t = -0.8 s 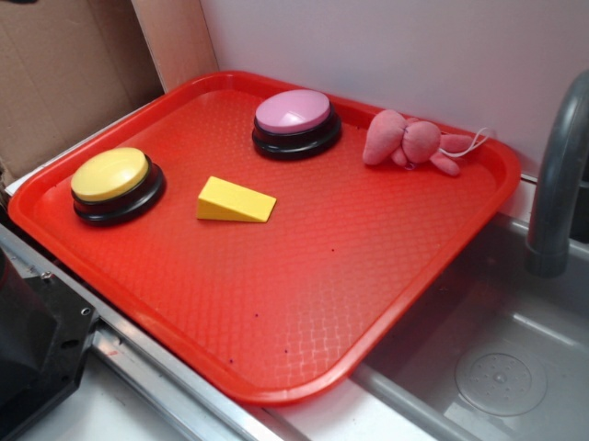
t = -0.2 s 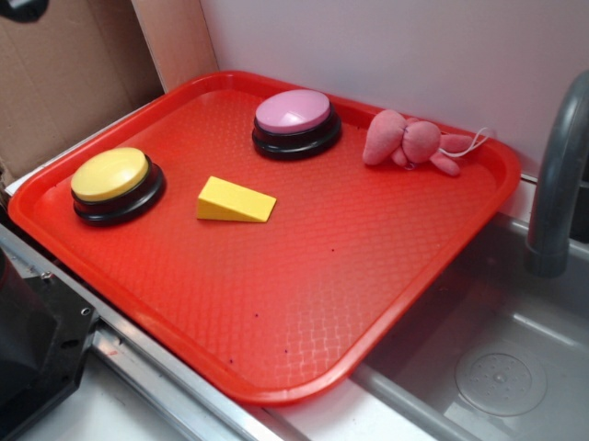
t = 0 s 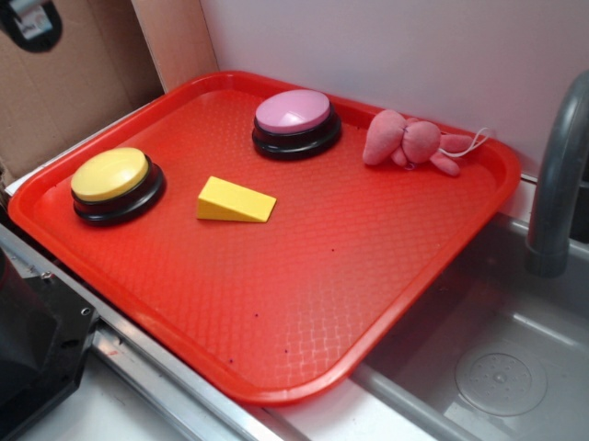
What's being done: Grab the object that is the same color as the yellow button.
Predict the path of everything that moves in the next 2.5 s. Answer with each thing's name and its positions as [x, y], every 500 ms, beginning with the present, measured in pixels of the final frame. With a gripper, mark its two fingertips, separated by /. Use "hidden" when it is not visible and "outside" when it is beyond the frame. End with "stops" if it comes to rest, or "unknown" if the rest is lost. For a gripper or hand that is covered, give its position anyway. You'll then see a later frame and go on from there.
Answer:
robot's right gripper: [16, 13]/[49, 38] [100, 75]/[102, 117] [179, 137]/[167, 189] [222, 180]/[204, 230] [239, 185]/[221, 232] [234, 190]/[222, 226]

